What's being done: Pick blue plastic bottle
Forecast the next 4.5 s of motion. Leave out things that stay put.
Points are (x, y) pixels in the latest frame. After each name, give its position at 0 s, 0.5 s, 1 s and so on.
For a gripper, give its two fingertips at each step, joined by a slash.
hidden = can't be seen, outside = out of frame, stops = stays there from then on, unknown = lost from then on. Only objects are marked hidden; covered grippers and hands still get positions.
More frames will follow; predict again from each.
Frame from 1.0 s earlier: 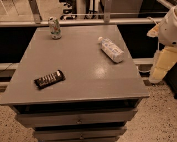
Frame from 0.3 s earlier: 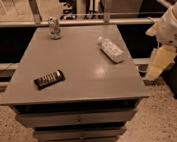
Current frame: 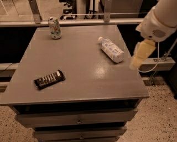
clear plastic bottle with blue label: (112, 50) (112, 50) (112, 50) (112, 50) (112, 49) (112, 48) (113, 47) (110, 44) (108, 35) (106, 29)
robot gripper: (133, 68)/(137, 29) (118, 59)/(128, 27) (109, 55)/(121, 28) (105, 54)/(120, 31) (104, 54)/(119, 35) (106, 52)/(116, 40) (108, 50)/(114, 44) (107, 48)/(113, 41) (106, 40)/(112, 34) (106, 35)/(111, 28)

